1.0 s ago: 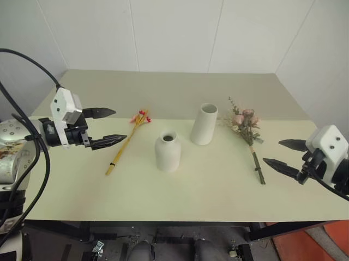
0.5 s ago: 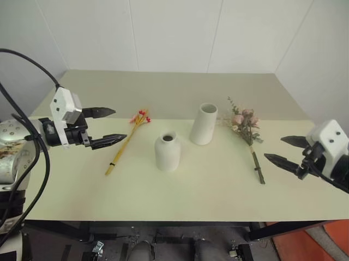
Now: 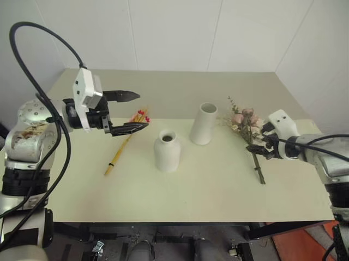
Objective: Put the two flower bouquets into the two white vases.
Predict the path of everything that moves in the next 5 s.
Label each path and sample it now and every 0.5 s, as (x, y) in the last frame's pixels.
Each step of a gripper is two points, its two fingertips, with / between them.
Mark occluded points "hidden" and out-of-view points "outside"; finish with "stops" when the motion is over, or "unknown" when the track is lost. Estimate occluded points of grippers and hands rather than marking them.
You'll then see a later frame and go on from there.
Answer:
pink rose bouquet: (247, 133) (244, 132) (249, 89) (246, 16) (234, 27) (218, 50) (204, 66) (199, 72) stops
yellow bouquet with red flowers: (129, 138) (129, 138) (129, 138) (129, 138) (129, 138) (129, 138) (129, 138) (129, 138) (129, 138) (132, 134) (126, 44)
left gripper: (140, 96)/(149, 124) (141, 101)/(149, 128) (137, 104)/(146, 131) (128, 107)/(137, 132) (124, 108)/(135, 133) (118, 112)/(131, 132) (106, 119)/(123, 129) (113, 132)/(132, 139) (116, 140)/(130, 146) (124, 139)/(129, 141) (129, 74)/(133, 74)
right gripper: (261, 130)/(246, 148) (249, 130)/(242, 148) (252, 100)/(247, 103) (238, 34)/(233, 32) (223, 54)/(219, 52) (218, 72)/(209, 72) (237, 86)/(218, 92) (253, 97)/(230, 109) (262, 105)/(238, 118) (264, 114)/(240, 128) (258, 142)/(241, 161)

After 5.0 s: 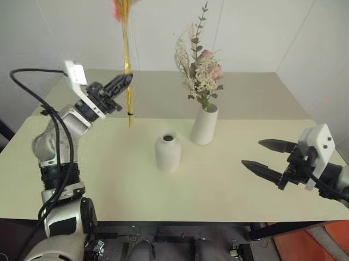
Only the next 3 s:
yellow bouquet with red flowers: (126, 44) (152, 47) (170, 58) (177, 81) (180, 91) stops
left gripper: (129, 74)/(133, 74) (155, 72)/(159, 72) (171, 81)/(175, 82) (166, 99)/(174, 105) (139, 107)/(148, 121) (128, 111)/(138, 128) (117, 116)/(129, 134)
right gripper: (258, 142)/(241, 161) (258, 140)/(238, 157) (259, 136)/(238, 152) (262, 132)/(240, 147) (265, 133)/(244, 149) (275, 138)/(256, 156) (281, 141)/(263, 159)

